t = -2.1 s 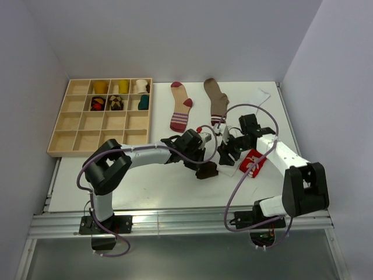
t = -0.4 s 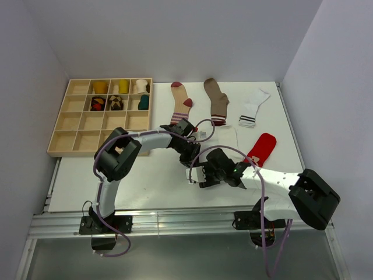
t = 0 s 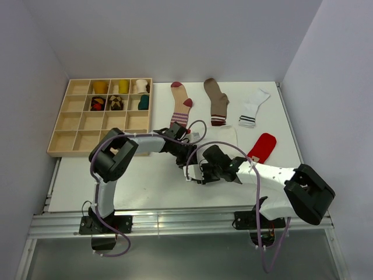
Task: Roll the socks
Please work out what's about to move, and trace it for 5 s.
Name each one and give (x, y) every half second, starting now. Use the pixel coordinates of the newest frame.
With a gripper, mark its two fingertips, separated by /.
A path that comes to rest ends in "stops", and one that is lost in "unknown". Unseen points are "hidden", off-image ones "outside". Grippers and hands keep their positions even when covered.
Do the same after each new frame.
dark brown sock: (201, 173) (199, 174) (199, 171) (201, 169) hidden hidden hidden hidden hidden (192, 158) hidden
robot's left gripper: (195, 173)/(199, 173) (177, 159)/(183, 158) (171, 163)/(180, 166) (184, 166)/(195, 176) (194, 168)/(202, 179) (196, 166)/(202, 177) (197, 165)/(201, 173) (200, 168)/(201, 170) (202, 166)/(203, 167) (188, 160)/(190, 162) (158, 132)/(160, 132)
robot's right gripper: (205, 177)/(204, 171) (202, 177)/(201, 171) (202, 174)/(201, 169) (202, 173)/(202, 169) (202, 173)/(202, 169) (203, 172)/(203, 169) (204, 171)/(204, 169) (206, 172)/(205, 168) (210, 165)/(210, 158) (218, 145)/(222, 138) (222, 136)/(227, 129)

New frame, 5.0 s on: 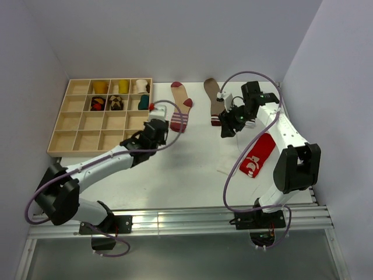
robot's left gripper: (158, 132)/(160, 132) (87, 111)/(89, 109) (81, 111)/(83, 110) (88, 118)/(90, 118) (91, 123)/(93, 123) (91, 122)/(93, 121) (96, 124)/(98, 124) (95, 125)/(99, 123) (94, 125)/(101, 120) (91, 119)/(100, 114) (96, 100)/(106, 95)
robot's right gripper: (222, 136)/(227, 129) (222, 128)/(228, 121) (220, 130)/(226, 124) (219, 131)/(225, 125) (219, 133)/(224, 126) (218, 133)/(224, 126) (219, 134)/(224, 128) (220, 136)/(225, 131) (220, 137)/(226, 131) (223, 138)/(228, 131) (231, 152)/(237, 145)

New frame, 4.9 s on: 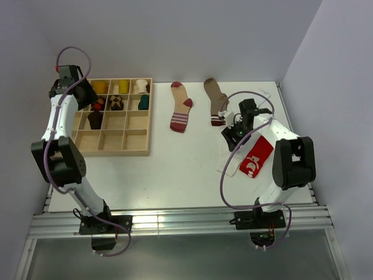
plain white sock: (230, 152) (229, 153) (210, 150) (201, 149) stops
robot's left gripper: (88, 105)/(97, 100) (116, 110)/(126, 106) (127, 113)/(137, 110) (132, 117)/(142, 114) (135, 114)/(145, 111) (135, 111)/(146, 109) (135, 112)/(146, 109) (138, 114)/(148, 112) (153, 128)/(160, 128) (183, 148)/(189, 152) (197, 152)/(203, 158)
robot's right gripper: (230, 150)/(237, 144) (225, 156)/(231, 148) (204, 151)/(209, 143) (196, 149)/(202, 143) (205, 157)/(210, 148) (203, 168)/(205, 158) (201, 171)/(203, 162) (201, 169)/(202, 166) (207, 166)/(207, 165) stops

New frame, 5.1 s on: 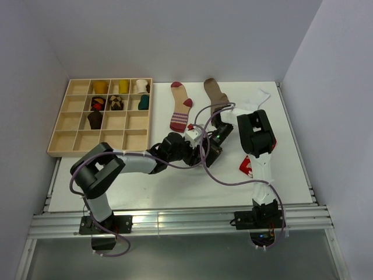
plain white sock: (201, 148) (201, 148) (201, 148) (201, 150) (199, 155) (196, 159) (195, 160) (195, 161) (195, 161) (195, 163) (198, 160)
robot's left gripper: (199, 153)/(205, 159) (198, 155)/(203, 160) (200, 158)/(204, 162) (202, 162)/(202, 162) (196, 171)/(196, 171) (195, 177)/(195, 177) (195, 177)/(195, 177) (194, 176)/(194, 176) (194, 176)/(194, 176) (186, 164)/(190, 161) (174, 157)/(178, 155)
robot's right gripper: (207, 167)/(208, 166) (209, 164)/(209, 164) (210, 163)/(210, 163) (210, 162)/(211, 162) (214, 152)/(218, 148) (213, 171)/(215, 163) (205, 183)/(204, 173) (202, 180)/(201, 173) (199, 174)/(198, 171) (202, 181)/(202, 179) (202, 175)/(202, 174)

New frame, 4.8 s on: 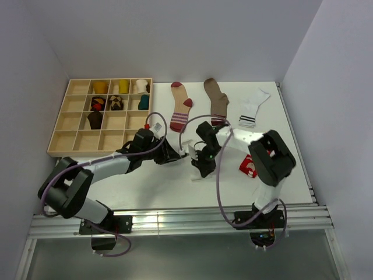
robot's left gripper: (177, 159)/(180, 157) (184, 159)/(190, 162) (196, 168)/(202, 173) (199, 171)/(201, 173) (201, 170)/(201, 170) (198, 170)/(198, 170) (197, 175)/(197, 175) (197, 175)/(197, 175) (195, 174)/(196, 173) (182, 147)/(187, 144) (163, 146)/(170, 143)
robot's right gripper: (203, 177)/(203, 175) (202, 176)/(202, 175) (203, 175)/(203, 175) (204, 174)/(204, 173) (207, 167)/(208, 164) (218, 156)/(220, 151) (207, 175)/(208, 164) (203, 182)/(202, 171) (200, 174)/(199, 172) (202, 179)/(202, 177) (203, 179)/(202, 178)

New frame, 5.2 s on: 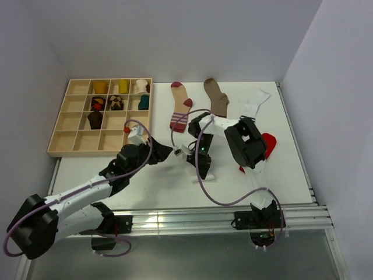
plain white sock: (199, 165) (200, 165) (202, 166) (202, 166) (201, 166) (199, 167) (194, 169) (192, 172) (191, 174) (192, 174) (198, 178)
robot's left gripper: (163, 149)/(171, 148) (191, 162)/(201, 167) (197, 169)/(204, 175) (193, 170)/(200, 176) (197, 175)/(200, 177) (193, 175)/(193, 175) (191, 178)/(191, 178) (191, 180)/(191, 180) (190, 179)/(190, 179) (188, 176)/(190, 175) (182, 159)/(186, 158)
robot's right gripper: (203, 179)/(203, 178) (202, 178)/(202, 178) (203, 178)/(203, 177) (203, 177)/(203, 177) (203, 177)/(203, 177) (212, 162)/(214, 158) (214, 167)/(216, 155) (201, 184)/(199, 172) (198, 186)/(197, 176) (196, 178)/(196, 176) (207, 182)/(207, 180)

